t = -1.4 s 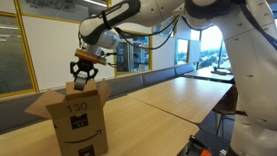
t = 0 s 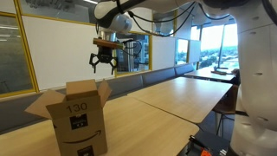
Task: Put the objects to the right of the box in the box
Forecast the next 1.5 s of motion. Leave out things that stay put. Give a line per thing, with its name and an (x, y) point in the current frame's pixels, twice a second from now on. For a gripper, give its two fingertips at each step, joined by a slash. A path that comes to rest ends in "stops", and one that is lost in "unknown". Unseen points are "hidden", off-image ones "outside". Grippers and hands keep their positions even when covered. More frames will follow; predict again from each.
gripper: (112, 75)/(96, 73) (131, 74)/(115, 72) (158, 89)/(142, 89) (180, 98)/(165, 103)

